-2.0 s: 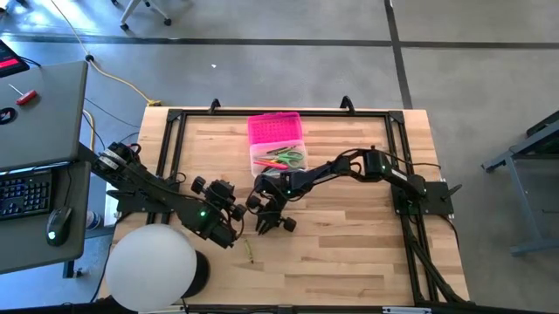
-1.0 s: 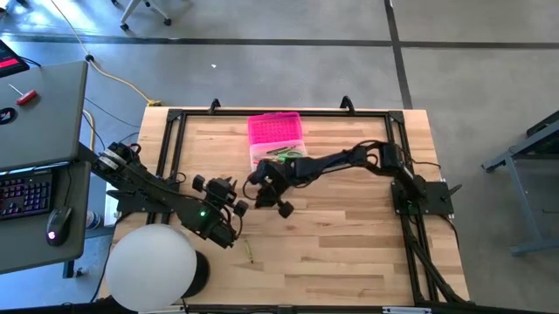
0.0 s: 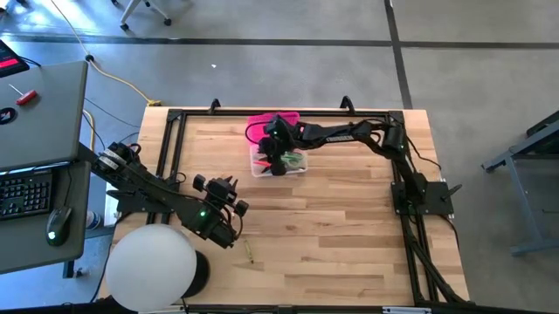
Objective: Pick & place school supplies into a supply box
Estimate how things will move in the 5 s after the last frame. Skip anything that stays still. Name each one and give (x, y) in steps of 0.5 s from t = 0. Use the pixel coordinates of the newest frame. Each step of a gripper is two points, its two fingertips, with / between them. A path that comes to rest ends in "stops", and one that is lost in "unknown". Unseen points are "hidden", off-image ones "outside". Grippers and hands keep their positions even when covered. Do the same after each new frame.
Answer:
robot's left gripper: (232, 176)/(237, 179) (229, 160)/(235, 164) (228, 154)/(234, 158) (230, 157)/(236, 161) (225, 166)/(229, 170) (223, 170)/(226, 173) (225, 170)/(226, 170) (223, 157)/(223, 157) (224, 149)/(226, 150) stops
robot's right gripper: (259, 160)/(258, 155) (242, 187)/(243, 180) (237, 214)/(238, 208) (238, 216)/(240, 210) (240, 212)/(242, 206) (248, 195)/(251, 190) (265, 170)/(270, 165) (277, 195)/(281, 190) (236, 210)/(240, 204) (224, 208)/(228, 203) (232, 202)/(236, 197)

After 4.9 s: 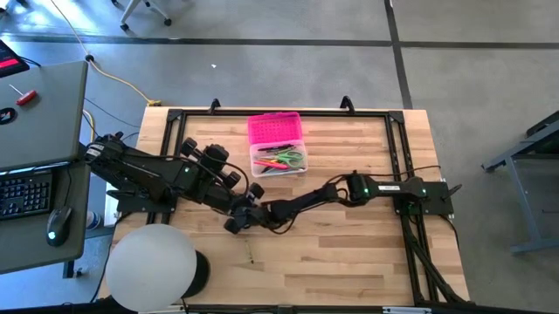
orange pencil: hidden hidden hidden hidden hidden (244, 201) (251, 202) (260, 204) (259, 203) (255, 201) (276, 187)
robot's right gripper: (229, 203)/(233, 198) (236, 200)/(240, 194) (234, 203)/(238, 198) (232, 198)/(236, 194) (230, 194)/(235, 190) (243, 197)/(246, 192) (263, 213)/(266, 207) (266, 217)/(269, 212) (266, 209)/(267, 206) (264, 210)/(264, 210) (269, 205)/(269, 204)

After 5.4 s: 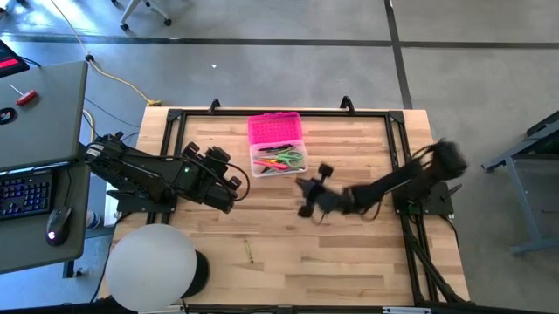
orange pencil: (293, 175) (287, 162) (280, 159) stops
robot's left gripper: (222, 155)/(224, 156) (229, 156)/(231, 157) (230, 156)/(232, 158) (231, 159)/(232, 161) (243, 199)/(244, 201) (258, 224)/(257, 227) (264, 220)/(262, 222) (270, 219)/(269, 221) (273, 226)/(271, 228) (272, 222)/(270, 225) (258, 246)/(250, 251)
robot's right gripper: (295, 182)/(295, 182) (298, 163)/(298, 163) (290, 159)/(292, 154) (270, 228)/(269, 221) (270, 236)/(269, 229) (275, 236)/(274, 229) (288, 233)/(287, 226) (300, 217)/(301, 209) (303, 232)/(302, 225) stops

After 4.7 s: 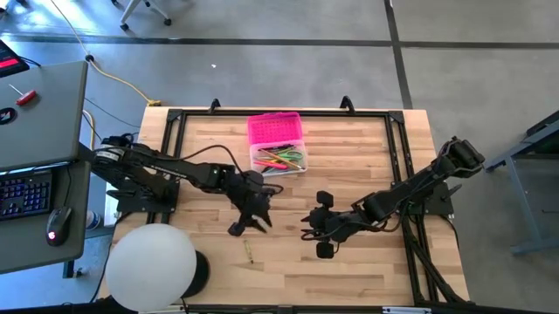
short yellow pencil: (249, 251) (249, 251) (249, 251) (251, 252) (254, 255) (272, 250) hidden hidden (273, 158) stops
robot's left gripper: (271, 227)/(266, 234) (255, 251)/(248, 255) (253, 250)/(247, 253) (251, 256)/(247, 258) (256, 257)/(253, 258) (275, 251)/(273, 253) (297, 204)/(296, 206) (283, 151)/(285, 155) (285, 125)/(290, 132) (265, 109)/(266, 110) (252, 102)/(255, 103)
robot's right gripper: (302, 232)/(302, 224) (301, 228)/(302, 221) (300, 226)/(300, 219) (296, 220)/(297, 213) (296, 220)/(297, 213) (297, 227)/(297, 219) (306, 241)/(305, 233) (310, 238)/(309, 230) (305, 231)/(305, 223) (294, 219)/(294, 211) (287, 194)/(289, 186)

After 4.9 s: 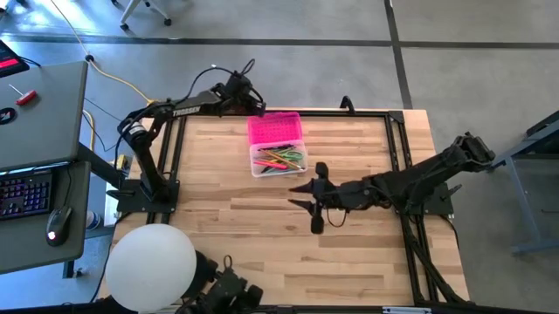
clear supply box with pink lid: (277, 145) (277, 145) (276, 144) (275, 143) (274, 142) (271, 144) (265, 149) (268, 154) (274, 156) (277, 158) (280, 160)
black pen: (276, 148) (276, 148) (275, 148) (274, 148) (273, 147) (270, 148) (262, 153) (263, 157) (268, 159) (271, 161) (274, 162)
orange pencil: (280, 159) (280, 159) (279, 158) (277, 157) (275, 156) (270, 157) (256, 164) (252, 170) (257, 171) (259, 172) (262, 173)
short yellow pencil: (273, 158) (273, 158) (272, 158) (271, 157) (270, 157) (265, 158) (254, 164) (250, 168) (254, 169) (257, 170) (260, 171)
robot's left gripper: (254, 104)/(256, 105) (247, 117)/(248, 118) (248, 117)/(248, 117) (251, 113)/(252, 114) (245, 112)/(251, 115) (246, 119)/(249, 121) (250, 119)/(251, 120) (260, 120)/(261, 120) (271, 115)/(271, 116) (274, 117)/(275, 118) (276, 119)/(276, 119)
robot's right gripper: (289, 201)/(290, 193) (286, 166)/(287, 165) (288, 158)/(288, 158) (293, 147)/(293, 147) (293, 147)/(293, 147) (298, 151)/(298, 151) (299, 147)/(299, 147) (305, 141)/(305, 140) (311, 139)/(311, 139) (332, 146)/(332, 146) (331, 157)/(331, 157)

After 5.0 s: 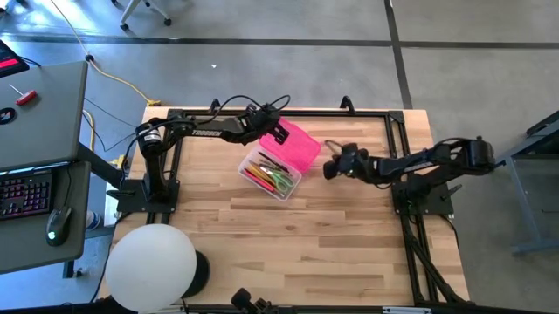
clear supply box with pink lid: (280, 160) (281, 161) (281, 162) (279, 164) (280, 162) (279, 162) (274, 167) (269, 172) (265, 177) (298, 184) (298, 185)
robot's left gripper: (276, 119)/(276, 119) (286, 119)/(286, 119) (284, 122)/(284, 122) (287, 124)/(288, 125) (291, 121)/(294, 125) (289, 119)/(292, 124) (268, 92)/(272, 99) (238, 84)/(241, 91) (238, 93)/(242, 100) (239, 102)/(242, 109) (252, 118)/(254, 124)
robot's right gripper: (331, 157)/(331, 157) (331, 154)/(331, 154) (318, 149)/(319, 149) (310, 150)/(310, 150) (309, 155)/(309, 155) (304, 156)/(304, 156) (285, 158)/(285, 158) (262, 173)/(262, 173) (266, 182)/(266, 182) (295, 185)/(295, 185) (299, 208)/(299, 208)

